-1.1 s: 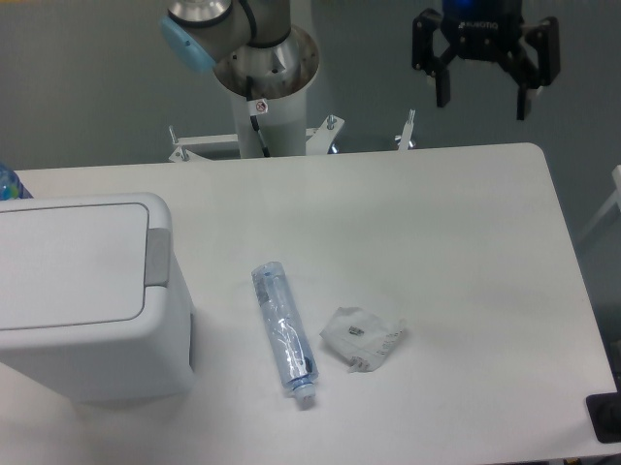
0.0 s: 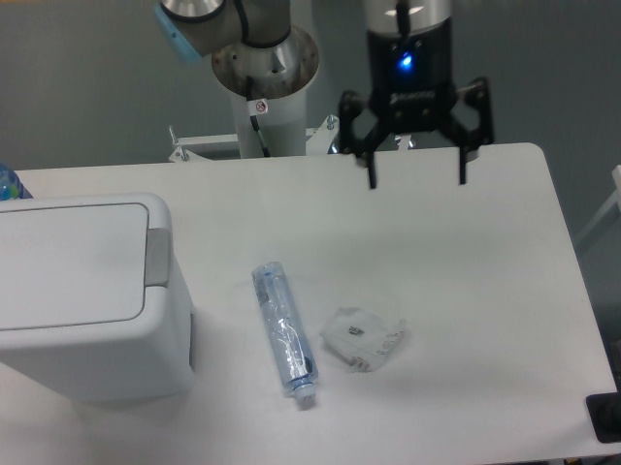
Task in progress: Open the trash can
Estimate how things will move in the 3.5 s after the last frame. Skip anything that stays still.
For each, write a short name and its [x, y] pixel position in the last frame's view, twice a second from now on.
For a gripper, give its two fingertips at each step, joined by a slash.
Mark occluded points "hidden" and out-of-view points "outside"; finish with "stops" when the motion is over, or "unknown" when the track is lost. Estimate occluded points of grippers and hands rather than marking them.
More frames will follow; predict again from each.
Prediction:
white trash can lid: [70, 264] [70, 264] [70, 264] [70, 264] [70, 264] [55, 263] [22, 261] [3, 260]
gripper: [461, 181]/[378, 187] [370, 221]/[292, 228] [309, 252]/[234, 260] [269, 262]/[194, 268] [250, 262]/[175, 267] [241, 260]/[167, 264] [240, 261]/[166, 265] [293, 250]/[210, 260]

